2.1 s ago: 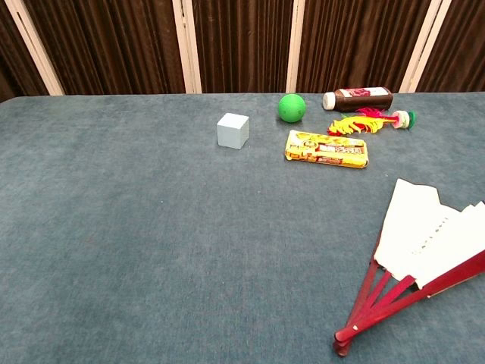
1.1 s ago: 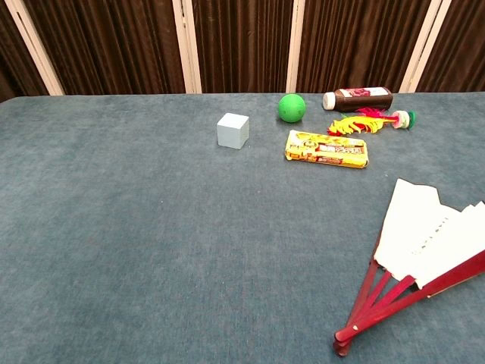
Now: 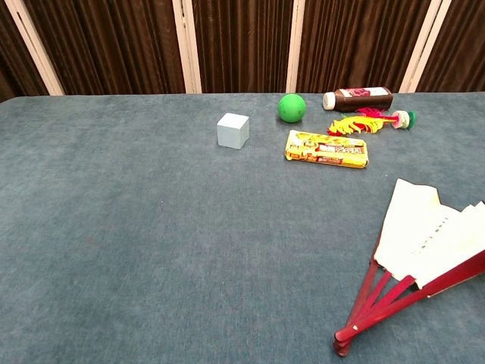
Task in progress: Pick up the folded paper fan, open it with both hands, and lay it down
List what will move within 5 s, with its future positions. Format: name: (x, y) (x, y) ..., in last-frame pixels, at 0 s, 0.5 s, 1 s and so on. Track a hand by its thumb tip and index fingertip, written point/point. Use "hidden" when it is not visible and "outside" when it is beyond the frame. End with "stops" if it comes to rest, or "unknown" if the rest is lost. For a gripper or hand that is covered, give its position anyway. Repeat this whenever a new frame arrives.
white paper folding fan with red ribs: (423, 253) (423, 253) (423, 253) (423, 253) (423, 254) (423, 255) (425, 253) (436, 231) (429, 170) (403, 99) (341, 60)
right robot hand: outside (483, 292)/(479, 237) (480, 306)/(453, 249) (463, 305)/(439, 255) (454, 301)/(438, 264) (448, 297)/(441, 273) (452, 282)/(451, 265) (471, 243)/(471, 225) (458, 168)/(469, 148) (421, 85)/(439, 63) (360, 37)/(378, 17)

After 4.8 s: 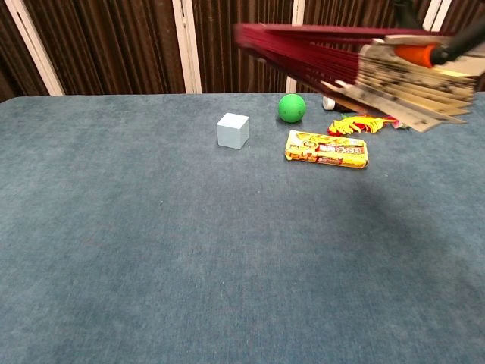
white paper folding fan with red ribs: (380, 71) (282, 44) (186, 55) (148, 66) (116, 79) (104, 84) (114, 82) (136, 70) (176, 58) (190, 43) (209, 52)
left robot hand: outside outside outside (42, 187)/(64, 104) (75, 175)/(82, 100) (112, 168)/(108, 102) (135, 147)/(117, 112) (131, 137)/(115, 119) (95, 124)/(79, 105) (66, 100)/(49, 84) (64, 92)/(52, 77)
right robot hand: (396, 50)/(413, 29) (306, 18)/(326, 0) (213, 33)/(231, 6) (135, 34)/(159, 10) (91, 44)/(117, 19) (78, 49)/(104, 24) (90, 42)/(115, 17) (113, 30)/(138, 6) (202, 12)/(224, 0) (263, 4)/(282, 0) (307, 23)/(325, 4)

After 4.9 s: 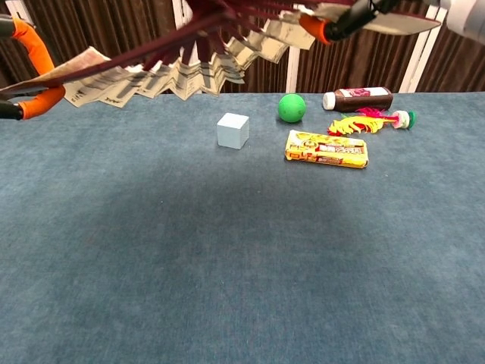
white paper folding fan with red ribs: (206, 47) (221, 70) (234, 85) (242, 107) (259, 138) (288, 143) (308, 138) (306, 115) (296, 91) (290, 75) (264, 23)
left robot hand: (62, 89)/(50, 74) (70, 101)/(60, 88) (88, 113)/(79, 101) (103, 129)/(96, 117) (118, 153)/(145, 96) (105, 150)/(129, 75) (98, 149)/(120, 63) (95, 157)/(118, 73) (80, 186)/(105, 105) (76, 208)/(103, 130) (77, 212)/(104, 134)
right robot hand: (301, 20)/(318, 0) (334, 35)/(354, 18) (360, 54)/(381, 38) (373, 88)/(390, 72) (377, 134)/(382, 122) (403, 123)/(397, 100) (424, 100)/(410, 69) (423, 51)/(408, 25) outside outside outside

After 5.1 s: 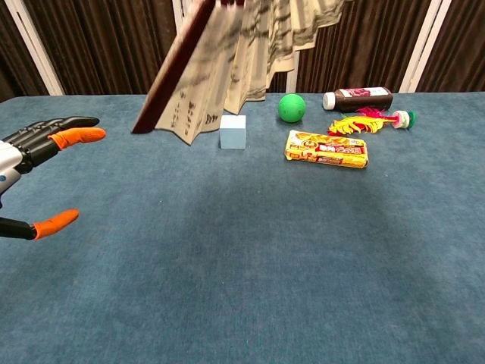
white paper folding fan with red ribs: (258, 11) (286, 75) (219, 48) (206, 48) (242, 68) (273, 100) (305, 119) (320, 129) (330, 138) (324, 164) (318, 179)
light blue cube: (233, 131) hidden (233, 131) (233, 131) hidden (232, 130) (210, 132) stops
left robot hand: (77, 212)/(104, 134) (74, 210)/(101, 131) (67, 203)/(91, 122) (59, 195)/(81, 112) (56, 192)/(77, 109) (63, 199)/(86, 116) (65, 202)/(89, 120) (61, 201)/(84, 119) (57, 202)/(81, 118) (55, 201)/(78, 118) (42, 192)/(64, 109)
right robot hand: outside outside outside outside outside (364, 9)/(356, 0) (401, 48)/(391, 20) (423, 70)/(407, 43) (436, 84)/(417, 58) (456, 102)/(427, 57) (473, 103)/(447, 39)

